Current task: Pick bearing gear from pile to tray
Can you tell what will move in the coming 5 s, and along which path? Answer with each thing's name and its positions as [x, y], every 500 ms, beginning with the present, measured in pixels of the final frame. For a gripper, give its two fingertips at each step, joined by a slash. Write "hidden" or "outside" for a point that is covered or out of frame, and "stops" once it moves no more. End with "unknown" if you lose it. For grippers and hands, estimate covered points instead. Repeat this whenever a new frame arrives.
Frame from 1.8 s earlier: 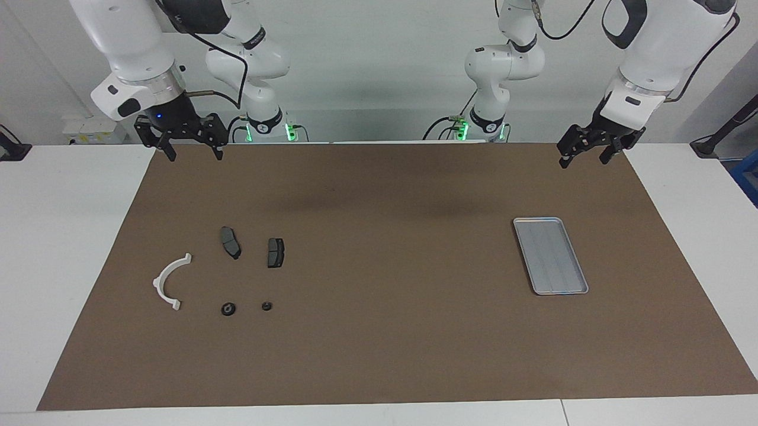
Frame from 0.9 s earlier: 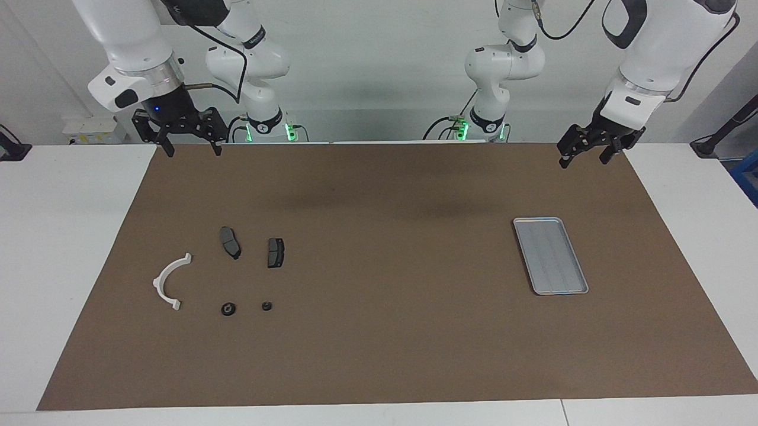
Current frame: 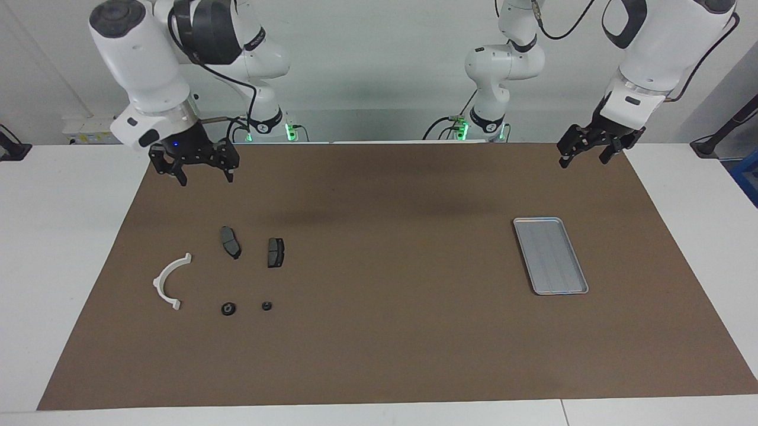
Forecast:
small black bearing gear: [267, 306] [267, 306] [267, 306] [267, 306] [267, 306] [267, 306] [267, 306] [267, 306] [267, 306] [258, 275] [342, 226]
robot's right gripper: [188, 186]/[231, 183] [227, 256]/[265, 256] [244, 285]/[279, 287] [247, 300]/[281, 304] [247, 303]/[279, 307] [252, 303]/[277, 307] [257, 304]/[274, 307] [261, 305]/[272, 307] [263, 305]/[271, 307] [253, 278]/[262, 279] [326, 208]/[336, 211]

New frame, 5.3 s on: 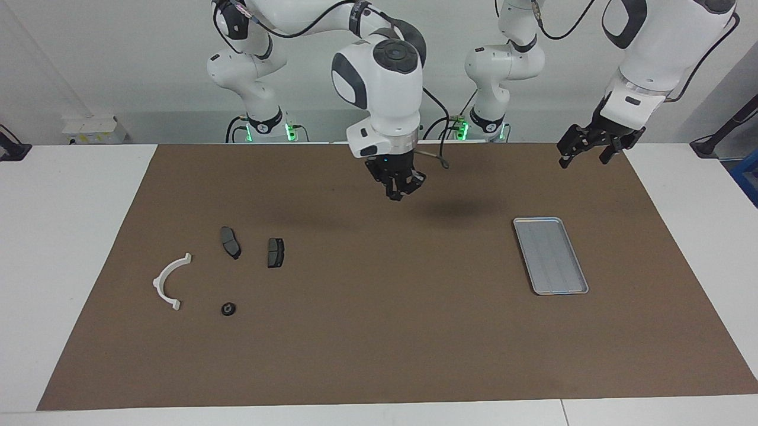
small black bearing gear: [396, 198] [426, 235] [425, 248] [424, 250] [424, 250] [424, 250] [424, 250] [424, 250] [424, 250] [444, 244] [510, 231]
robot's left gripper: [566, 165]/[603, 160] [566, 165]/[603, 160] [566, 165]/[603, 160] [566, 165]/[603, 160] [565, 167]/[601, 161] [483, 217]/[512, 203] [416, 258]/[439, 244] [414, 256]/[434, 244] [417, 256]/[432, 247] [431, 253]/[437, 249] [527, 230]/[534, 227]
robot's right gripper: [388, 195]/[397, 199] [423, 233]/[430, 236] [423, 248]/[429, 251] [416, 244]/[433, 254] [366, 250]/[397, 264] [234, 267]/[274, 269] [201, 291]/[238, 294] [207, 307]/[243, 309] [212, 307]/[246, 311] [213, 308]/[244, 311] [219, 310]/[232, 311]

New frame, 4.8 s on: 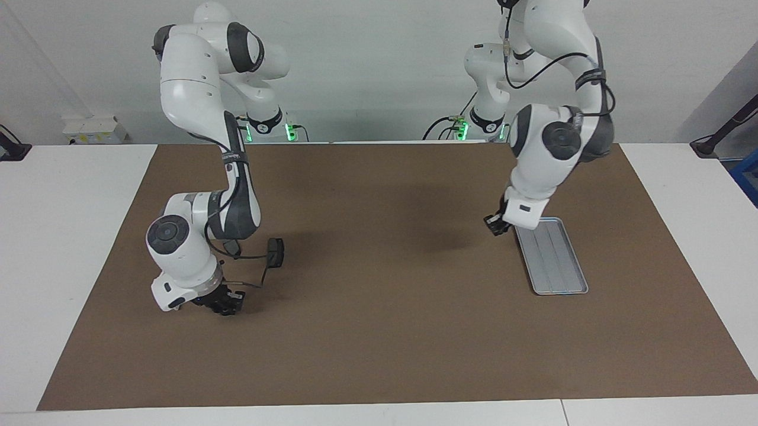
small black bearing gear: [494, 231] [546, 233] [540, 236] stops
large black bearing gear: [229, 309] [229, 308] [250, 262] [355, 226] [409, 233] [409, 251] stops
robot's left gripper: [494, 234]/[501, 231] [546, 235]/[554, 234] [541, 237]/[548, 236] [537, 238]/[545, 238] [537, 237]/[561, 235] [531, 233]/[561, 228] [529, 233]/[559, 228] [511, 236]/[540, 228] [442, 244]/[469, 232] [397, 256]/[422, 244] [396, 258]/[417, 247]
robot's right gripper: [216, 310]/[234, 312] [219, 309]/[232, 310] [232, 267]/[246, 269] [360, 219]/[372, 224] [403, 230]/[414, 235] [405, 251]/[415, 257] [400, 250]/[414, 258] [369, 257]/[397, 273] [309, 266]/[343, 276] [223, 264]/[263, 263] [196, 191]/[238, 191]

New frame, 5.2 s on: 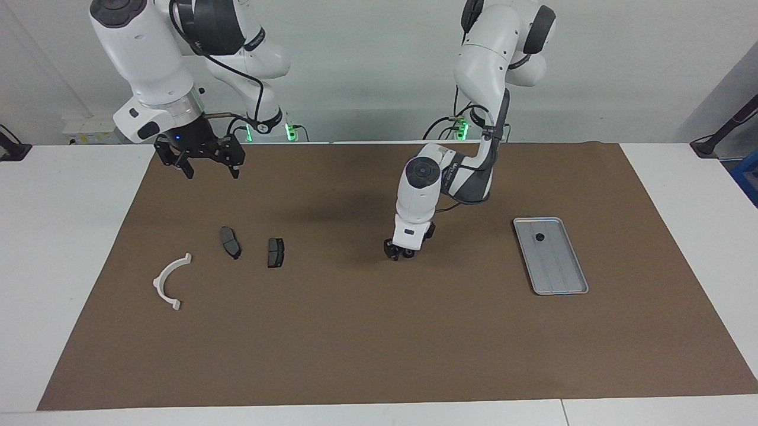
large black bearing gear: [409, 252] [419, 258] [520, 247] [545, 252] [549, 257] stops
robot's left gripper: [396, 259]/[417, 248] [422, 264]/[431, 258] [520, 250]/[531, 246] [544, 253]/[555, 250] [548, 259]/[558, 257] [546, 261]/[558, 258] [561, 231]/[591, 223] [570, 179]/[603, 171] [559, 179]/[593, 172] stops
robot's right gripper: [193, 175]/[235, 175] [185, 160]/[227, 161] [185, 156]/[227, 157] [184, 158]/[227, 159] [184, 160]/[226, 161] stops

